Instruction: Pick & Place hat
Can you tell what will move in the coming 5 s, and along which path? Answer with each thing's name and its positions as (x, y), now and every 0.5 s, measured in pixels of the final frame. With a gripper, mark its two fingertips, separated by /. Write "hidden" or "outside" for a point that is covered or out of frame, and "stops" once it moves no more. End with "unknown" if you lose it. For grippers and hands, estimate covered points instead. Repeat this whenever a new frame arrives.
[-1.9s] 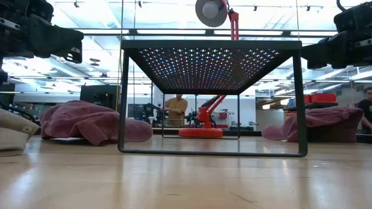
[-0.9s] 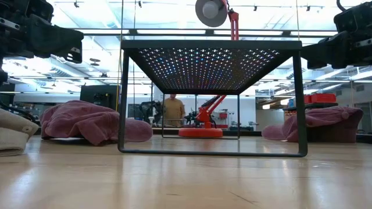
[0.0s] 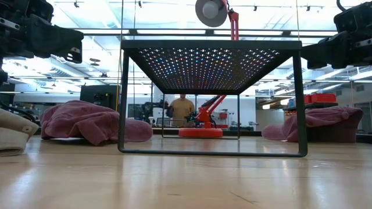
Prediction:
robot's right gripper: (296, 50)/(294, 50) (296, 50)/(294, 50) (296, 50)/(294, 50) (299, 32)/(297, 33) (299, 12)/(297, 14) (298, 13)/(297, 15) (299, 7)/(298, 9) (294, 20)/(293, 22) (294, 21)/(293, 23) stops

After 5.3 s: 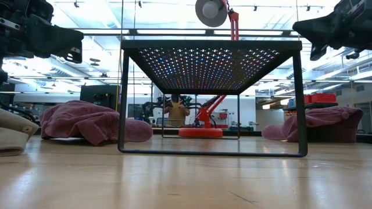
robot's right gripper: (294, 24)/(293, 25) (294, 24)/(293, 26) (292, 17)/(291, 18) outside outside outside (283, 27)/(283, 30) (277, 36)/(278, 41) (280, 55)/(285, 60) (298, 75)/(306, 77) (302, 77)/(310, 80)

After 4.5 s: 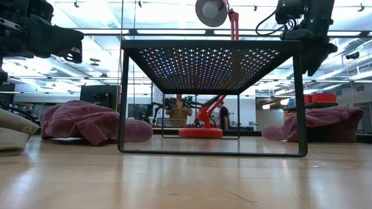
robot's right gripper: (298, 75)/(306, 77) (302, 77)/(310, 80) (315, 83)/(323, 86) (314, 96)/(321, 99) (304, 104)/(312, 105) (305, 110)/(312, 109) (304, 115)/(311, 114) (306, 115)/(309, 114) (307, 115)/(308, 114) (308, 113)/(308, 113) (310, 104)/(310, 104)

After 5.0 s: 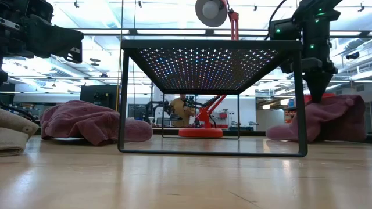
mauve corduroy cap: (321, 120) (313, 101) (304, 82) (294, 65) (280, 59) (258, 53) (238, 49) (228, 51) (217, 52) (209, 54) (208, 58)
robot's right gripper: (310, 104)/(310, 104) (312, 92)/(312, 92) (296, 64)/(297, 64) (287, 43)/(287, 43) (277, 35)/(277, 35) (256, 26)/(256, 26) (234, 22)/(234, 22) (218, 20)/(218, 20) (208, 22)/(208, 22) (206, 24)/(206, 24) (207, 31)/(207, 31)

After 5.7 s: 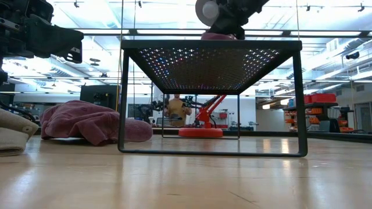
robot's right gripper: (205, 35)/(205, 35) (202, 36)/(202, 37) (202, 43)/(202, 43) (207, 48)/(207, 48) (210, 51)/(210, 51) (210, 50)/(211, 52) (209, 49)/(211, 53) (209, 46)/(212, 55) (210, 44)/(212, 53) (213, 47)/(215, 52) (212, 43)/(214, 48)

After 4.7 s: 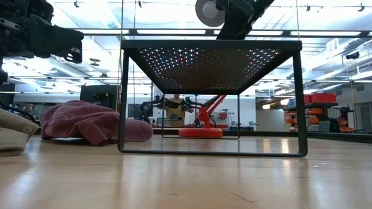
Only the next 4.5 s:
robot's right gripper: (211, 45)/(213, 50) (215, 40)/(216, 45) (228, 27)/(227, 35) (247, 13)/(241, 23) (272, 1)/(258, 14) outside outside outside outside outside

